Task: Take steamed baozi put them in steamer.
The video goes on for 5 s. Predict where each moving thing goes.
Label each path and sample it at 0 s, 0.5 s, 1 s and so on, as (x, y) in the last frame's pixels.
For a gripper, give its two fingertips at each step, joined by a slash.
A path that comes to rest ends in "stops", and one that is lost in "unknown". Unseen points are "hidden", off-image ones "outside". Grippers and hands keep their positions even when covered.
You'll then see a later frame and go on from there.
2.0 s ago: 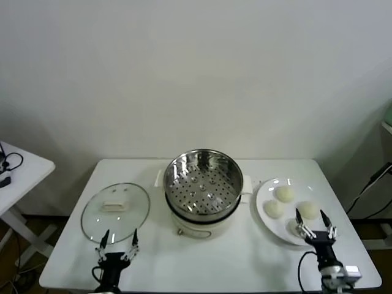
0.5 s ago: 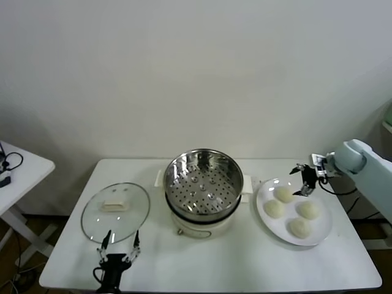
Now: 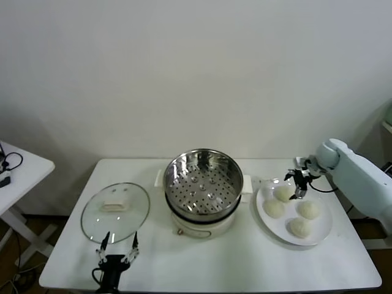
white baozi: (284, 194) (284, 194) (282, 193) (271, 175) (243, 152) (208, 160) (201, 170) (204, 171) stops
robot's left gripper: (110, 228)/(137, 228) (107, 230)/(133, 230) (106, 230)/(132, 230) (105, 232)/(132, 231) (106, 232)/(133, 231) (104, 233)/(131, 231) (105, 234)/(132, 233) (104, 234)/(131, 232) (104, 233)/(131, 232) (103, 233)/(131, 232) (103, 237)/(130, 235)
robot's right gripper: (287, 183)/(292, 201) (286, 187)/(293, 205) (286, 187)/(292, 200) (276, 163)/(285, 176) (229, 146)/(244, 158) (198, 161)/(215, 168) (197, 167)/(212, 173) (199, 167)/(216, 174) (216, 153)/(236, 165) (265, 170)/(278, 191) (276, 192)/(282, 213)

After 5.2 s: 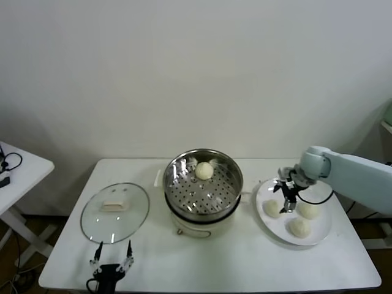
white baozi: (274, 209) (274, 209) (272, 203) (263, 176) (222, 161) (196, 176) (192, 179) (188, 182) stops
robot's right gripper: (278, 196)/(283, 217) (276, 199)/(280, 217) (277, 199)/(280, 212) (266, 161)/(270, 175) (218, 155)/(222, 169) (198, 172)/(202, 186) (191, 175)/(195, 189) (192, 168)/(197, 189) (242, 159)/(250, 180) (293, 192)/(303, 213) (300, 214)/(310, 236)

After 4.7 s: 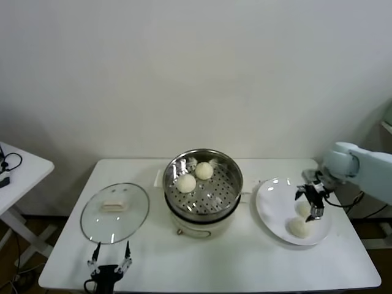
white baozi: (300, 228) (299, 228) (294, 221) (269, 194) (244, 167) (219, 188) (205, 200) (202, 203) stops
robot's right gripper: (299, 204)/(309, 226) (299, 217)/(308, 239) (300, 221)/(306, 237) (288, 195)/(298, 211) (239, 162)/(253, 177) (210, 187)/(226, 196) (199, 199)/(216, 206) (193, 199)/(215, 209) (233, 166)/(252, 182) (291, 173)/(303, 194) (311, 195)/(321, 215)

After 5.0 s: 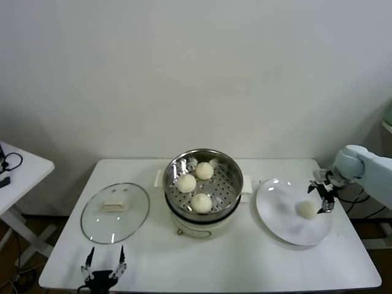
white baozi: (308, 210) (308, 210) (307, 205) (288, 177) (247, 152) (231, 168) (223, 181) (223, 188) stops
robot's left gripper: (95, 243)/(123, 241) (95, 244)/(123, 243) (96, 244)/(124, 243) (98, 242)/(126, 241) (97, 241)/(125, 240) (96, 242)/(124, 241) (97, 243)/(124, 242) (96, 243)/(124, 242) (95, 240)/(123, 239) (94, 236)/(122, 235) (94, 233)/(122, 232)
robot's right gripper: (311, 195)/(321, 215) (313, 201)/(321, 221) (312, 203)/(318, 219) (295, 173)/(300, 189) (248, 143)/(253, 160) (224, 159)/(229, 176) (226, 175)/(231, 192) (226, 173)/(232, 194) (234, 150)/(236, 173) (254, 121)/(241, 140) (275, 136)/(255, 149)

